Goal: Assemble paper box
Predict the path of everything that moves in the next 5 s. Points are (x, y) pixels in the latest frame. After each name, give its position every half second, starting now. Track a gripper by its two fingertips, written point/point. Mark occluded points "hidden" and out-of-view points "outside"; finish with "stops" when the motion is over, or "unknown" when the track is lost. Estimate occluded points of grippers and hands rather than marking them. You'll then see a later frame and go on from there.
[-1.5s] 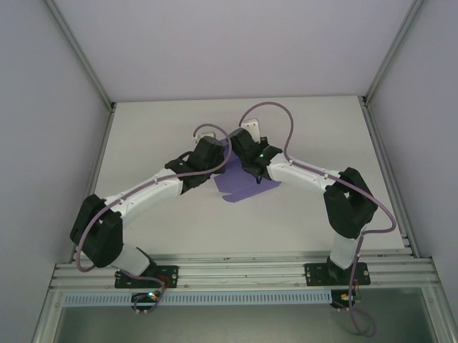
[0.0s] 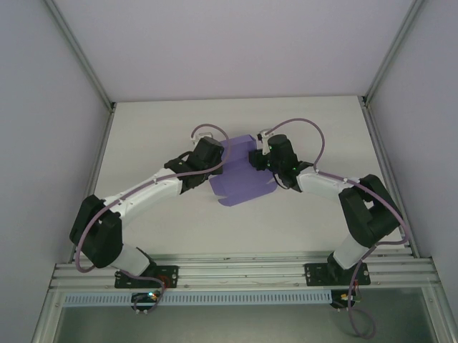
purple paper box: (242, 170) (242, 169) (242, 169) (230, 184) (218, 199) (225, 194) (228, 191) (228, 191) (228, 191) (223, 181) (223, 175)
robot's left gripper: (211, 157)/(212, 157) (214, 154)/(214, 154) (213, 157)/(214, 157) (210, 154)/(211, 154) (222, 170)/(222, 170) (233, 177)/(233, 178) (239, 172)/(239, 183) (242, 153)/(243, 180) (180, 131)/(209, 140) (138, 173)/(166, 167) (149, 173)/(176, 168)
robot's right gripper: (251, 151)/(256, 150) (255, 145)/(256, 145) (251, 153)/(266, 150) (248, 154)/(271, 145) (292, 161)/(318, 162) (300, 172)/(326, 175) (301, 176)/(326, 180) (291, 177)/(315, 178) (235, 179)/(250, 163) (235, 176)/(238, 173) (254, 181)/(257, 181)

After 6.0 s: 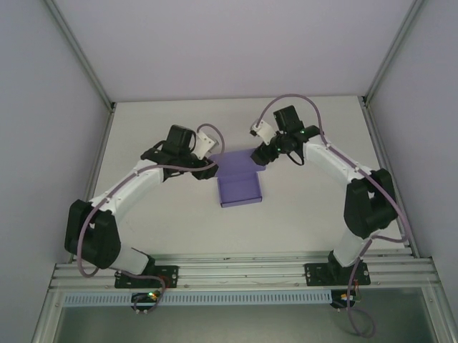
purple paper box: (238, 178) (239, 169) (240, 160) (230, 156) (225, 169) (226, 170) (231, 166) (235, 161) (235, 164) (237, 169) (236, 169)
robot's left gripper: (207, 159)/(216, 166) (213, 161)/(213, 162) (216, 149)/(216, 149) (179, 143)/(201, 155) (194, 151)/(204, 163) (201, 155)/(201, 155) (205, 151)/(206, 151) (215, 147)/(215, 147) (219, 151)/(219, 151) (222, 160)/(222, 160) (221, 163)/(221, 163)
robot's right gripper: (252, 154)/(261, 143) (257, 158)/(259, 155) (257, 144)/(258, 143) (251, 148)/(252, 147) (245, 151)/(245, 151) (246, 155)/(246, 155) (247, 146)/(247, 146) (250, 144)/(251, 144) (253, 150)/(254, 150) (256, 157)/(257, 157) (255, 157)/(256, 157)

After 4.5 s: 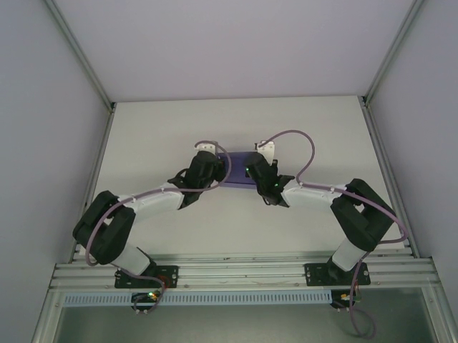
robot's left gripper: (222, 160)/(222, 160) (221, 164)/(221, 164) (220, 179)/(222, 179) (208, 178)/(232, 182) (207, 167)/(224, 163) (214, 169)/(220, 167) (211, 169)/(214, 167) (210, 169)/(212, 167) (207, 168)/(212, 165) (216, 151)/(236, 168) (224, 165)/(233, 191)
robot's right gripper: (256, 157)/(257, 157) (255, 157)/(255, 157) (256, 174)/(256, 174) (253, 175)/(253, 175) (250, 176)/(253, 175) (246, 201)/(266, 190) (242, 170)/(262, 166) (234, 160)/(249, 166) (232, 160)/(237, 163) (248, 157)/(252, 163) (250, 163)/(253, 172)

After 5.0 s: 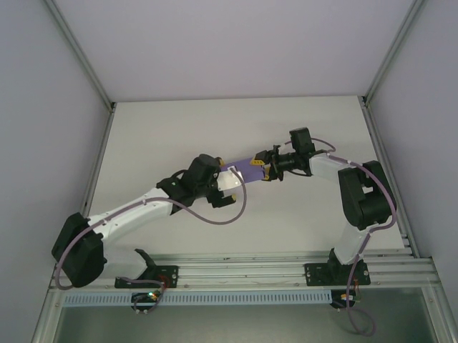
purple paper box: (242, 172) (243, 170) (245, 168) (238, 178) (235, 188) stops
robot's left gripper: (224, 165)/(233, 191) (227, 161)/(232, 180) (227, 163)/(231, 175) (221, 179)/(223, 189) (221, 184)/(224, 194) (222, 184)/(225, 194) (222, 184)/(225, 194) (222, 183)/(225, 193) (219, 176)/(227, 193) (206, 164)/(226, 182) (199, 179)/(209, 182)
robot's right gripper: (250, 163)/(253, 172) (249, 161)/(252, 172) (250, 157)/(256, 179) (274, 148)/(293, 150) (249, 173)/(259, 165) (251, 170)/(260, 164) (251, 170)/(252, 169) (249, 170)/(249, 170) (249, 171)/(249, 171) (252, 173)/(252, 173) (250, 175)/(250, 175)

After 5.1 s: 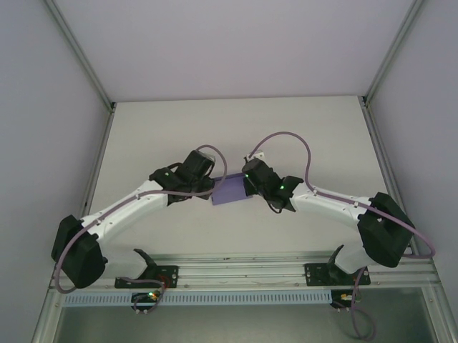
purple paper box: (232, 189) (231, 189) (230, 189) (230, 190) (229, 191) (231, 195) (235, 197) (240, 200) (246, 204) (247, 207) (248, 209)
robot's left gripper: (200, 180)/(209, 183) (204, 181)/(208, 182) (206, 180)/(207, 180) (207, 181)/(207, 181) (208, 182)/(208, 182) (211, 187)/(211, 187) (216, 187)/(216, 187) (221, 193)/(221, 193) (223, 196)/(223, 196) (222, 196)/(224, 197) (219, 202)/(233, 213)
robot's right gripper: (250, 175)/(250, 175) (250, 176)/(250, 176) (249, 178)/(249, 178) (249, 180)/(249, 180) (250, 180)/(250, 180) (252, 184)/(252, 184) (257, 184)/(257, 184) (262, 189)/(264, 189) (258, 196)/(276, 191) (263, 191)/(280, 191) (263, 191)/(278, 192)

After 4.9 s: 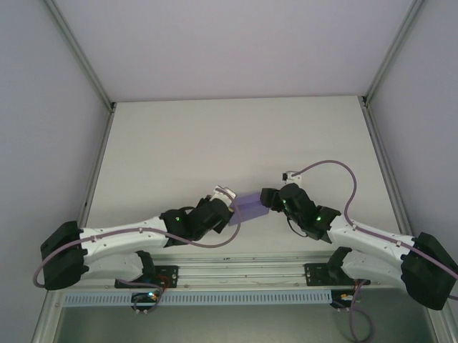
purple paper box: (248, 209) (248, 211) (249, 213) (249, 212) (248, 211) (245, 213) (245, 214) (245, 214) (245, 212) hidden (241, 163)
robot's left gripper: (219, 200)/(230, 207) (216, 201)/(236, 216) (224, 207)/(239, 217) (230, 209)/(243, 218) (226, 195)/(245, 209) (219, 186)/(240, 199) (184, 177)/(210, 181) (156, 195)/(182, 189) (152, 199)/(178, 193) stops
robot's right gripper: (263, 191)/(278, 192) (263, 193)/(276, 195) (262, 193)/(271, 193) (264, 191)/(265, 191) (263, 191)/(268, 191) (262, 191)/(275, 192) (246, 206)/(259, 183) (246, 221)/(239, 194) (245, 214)/(241, 201) (239, 176)/(238, 163) (238, 181)/(240, 157)

